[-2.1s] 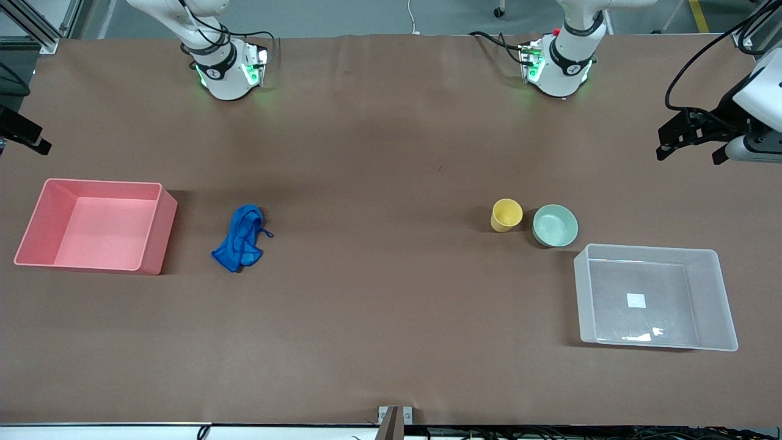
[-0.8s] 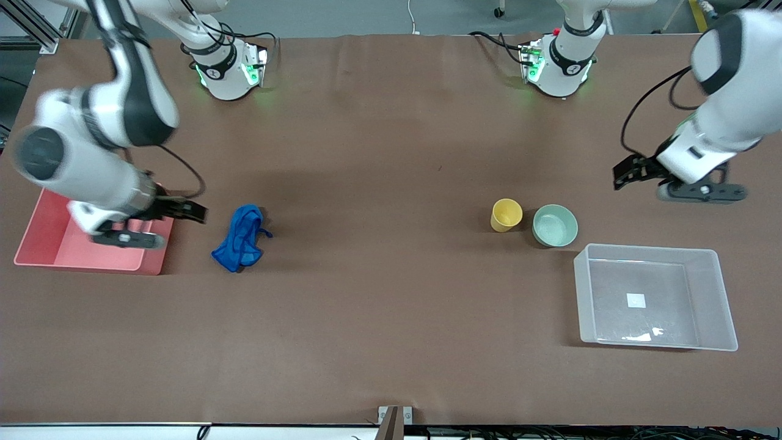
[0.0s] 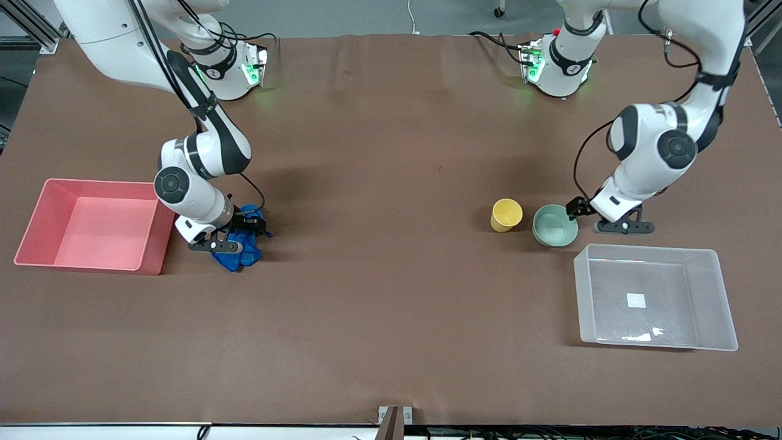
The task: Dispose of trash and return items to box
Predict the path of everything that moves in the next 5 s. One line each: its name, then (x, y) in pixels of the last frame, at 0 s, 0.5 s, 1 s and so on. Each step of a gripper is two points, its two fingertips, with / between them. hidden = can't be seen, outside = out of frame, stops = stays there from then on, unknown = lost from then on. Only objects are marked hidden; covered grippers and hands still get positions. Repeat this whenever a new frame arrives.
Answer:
blue cloth: (242, 240) (242, 240) (242, 241) (172, 224) (91, 216) (93, 226) (120, 234) stops
green bowl: (555, 226) (555, 226) (557, 225) (597, 227) (625, 268) (623, 289) stops
robot's left gripper: (572, 218)/(604, 219) (567, 224)/(588, 224) (577, 226)/(578, 226) (618, 216)/(620, 216) (649, 279)/(650, 279) (648, 292)/(650, 293) (637, 289)/(649, 291) (649, 292)/(689, 297) (594, 226)/(636, 227) (525, 202)/(562, 205) (506, 213)/(537, 217)
robot's right gripper: (234, 231)/(260, 231) (227, 234)/(250, 234) (237, 236)/(244, 237) (183, 218)/(190, 219) (55, 201)/(63, 201) (93, 225)/(99, 225) (97, 229)/(120, 229) (46, 216)/(84, 221) (9, 165)/(54, 172) outside/(28, 146) outside/(37, 161)

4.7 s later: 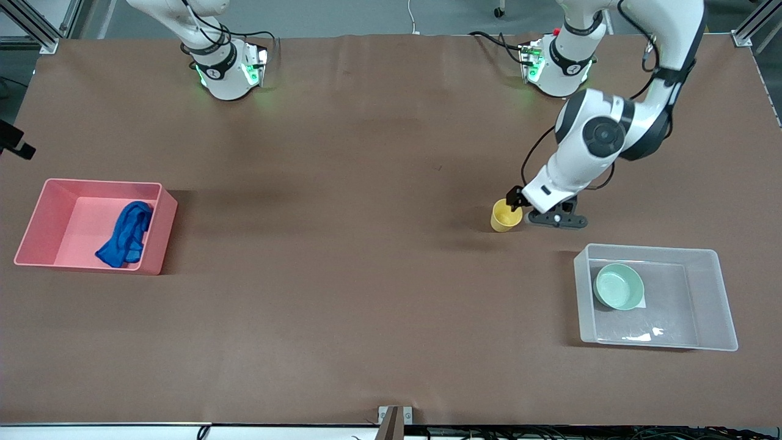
yellow cup: (506, 215) (506, 215) (523, 219) (568, 229) (600, 257) (632, 285) stops
robot's left gripper: (514, 208)/(548, 212) (503, 218)/(529, 221) (511, 220)/(514, 220) (576, 233)/(577, 233) (658, 275)/(659, 275) (643, 290)/(644, 290) (636, 291)/(650, 292) (662, 266)/(706, 271) (654, 172)/(705, 173) (673, 149)/(730, 151) (671, 159)/(726, 162)
robot's right gripper: outside/(31, 155) outside/(44, 162) outside/(50, 165) outside/(54, 164) outside/(50, 164) outside/(42, 157) outside/(27, 154) outside/(22, 153) stops

